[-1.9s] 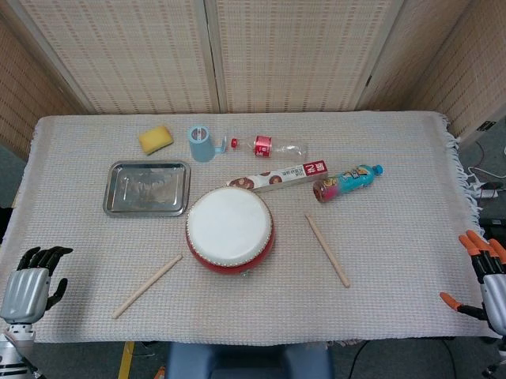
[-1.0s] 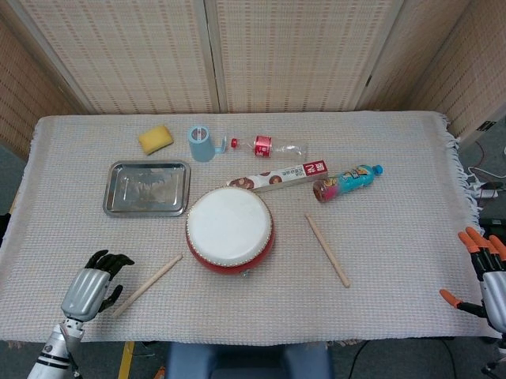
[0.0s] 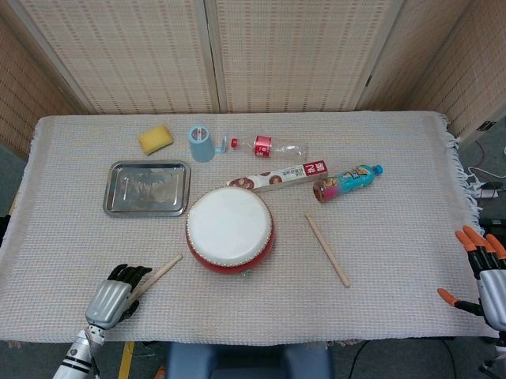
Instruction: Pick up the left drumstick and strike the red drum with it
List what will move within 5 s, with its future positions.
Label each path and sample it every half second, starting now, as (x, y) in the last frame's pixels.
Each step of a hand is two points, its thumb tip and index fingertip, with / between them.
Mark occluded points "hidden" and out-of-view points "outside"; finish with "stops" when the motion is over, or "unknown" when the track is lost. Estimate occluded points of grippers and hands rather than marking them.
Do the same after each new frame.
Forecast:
wooden drumstick: (147, 287) (145, 283) (143, 279) (144, 278) (145, 278) (145, 277) (145, 274) (142, 269) (126, 255) (129, 240) (134, 234)
left robot hand: (138, 302)/(152, 269) (132, 299)/(147, 267) (142, 288)/(152, 264) (147, 283)/(154, 262) (145, 283)/(152, 262) (145, 283)/(152, 267) (144, 279)/(152, 271) (142, 273)/(151, 267) (130, 256)/(138, 243) (129, 243)/(138, 227) (133, 239)/(144, 226)

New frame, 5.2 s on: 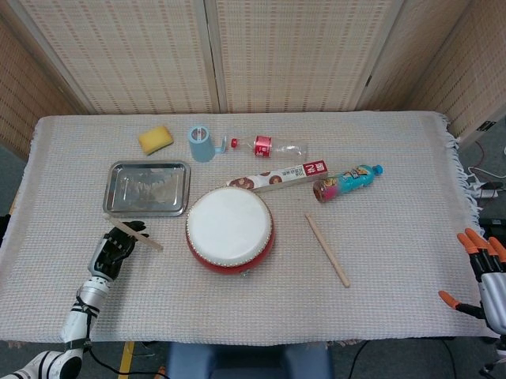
wooden drumstick: (134, 233) (132, 239) (130, 244) (138, 246) (149, 253) (149, 261) (146, 258) (130, 258) (128, 248) (116, 241) (122, 231)
left robot hand: (134, 238)/(145, 227) (131, 238)/(144, 230) (134, 243)/(147, 234) (145, 246)/(157, 242) (158, 257)/(169, 254) (163, 260)/(173, 259) (160, 262)/(166, 261) (155, 266)/(164, 260) (150, 258)/(157, 258) (134, 247)/(140, 249) (123, 239)/(129, 232)
right robot hand: (440, 292)/(458, 235) (440, 292)/(458, 234) (441, 292)/(460, 234) (441, 292)/(461, 234) (443, 292)/(462, 234) (442, 292)/(463, 234) (442, 291)/(462, 234) (441, 291)/(461, 234) (440, 291)/(460, 234) (439, 289)/(459, 232) (442, 278)/(462, 220)

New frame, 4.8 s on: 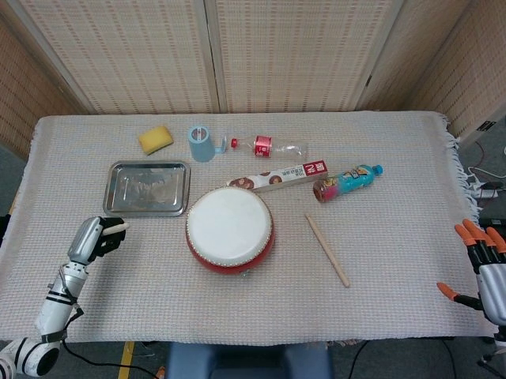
wooden drumstick: (108, 231) (149, 231) (170, 231) (175, 228) (178, 225) (171, 222) (172, 222) (177, 213) (175, 223) (184, 220) (183, 219)
left robot hand: (118, 241)/(123, 236) (133, 236)/(141, 223) (154, 235)/(161, 225) (161, 235)/(168, 225) (163, 234)/(171, 222) (160, 227)/(166, 219) (161, 227)/(167, 218) (164, 223)/(170, 211) (163, 227)/(169, 219) (170, 228)/(177, 216) (167, 227)/(175, 215)
right robot hand: (438, 283)/(456, 226) (451, 268)/(474, 208) (451, 271)/(474, 211) stops

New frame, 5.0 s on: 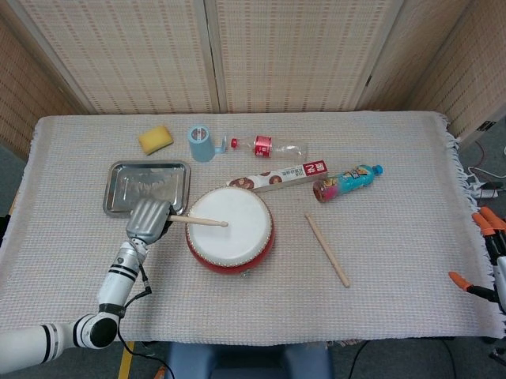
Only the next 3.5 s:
wooden drumstick: (183, 219) (183, 216) (176, 214) (160, 185) (151, 175) (155, 185) (157, 186) (155, 174)
left robot hand: (167, 227)/(175, 215) (168, 226)/(176, 213) (163, 221)/(171, 210) (145, 196)/(151, 183) (138, 186)/(142, 173) (141, 193)/(145, 181) (141, 192)/(147, 158) (135, 187)/(137, 150)
right robot hand: (450, 273)/(474, 214) (450, 272)/(474, 214) (450, 273)/(474, 215) (447, 275)/(468, 218) (444, 279)/(464, 220) (445, 280)/(465, 221) stops

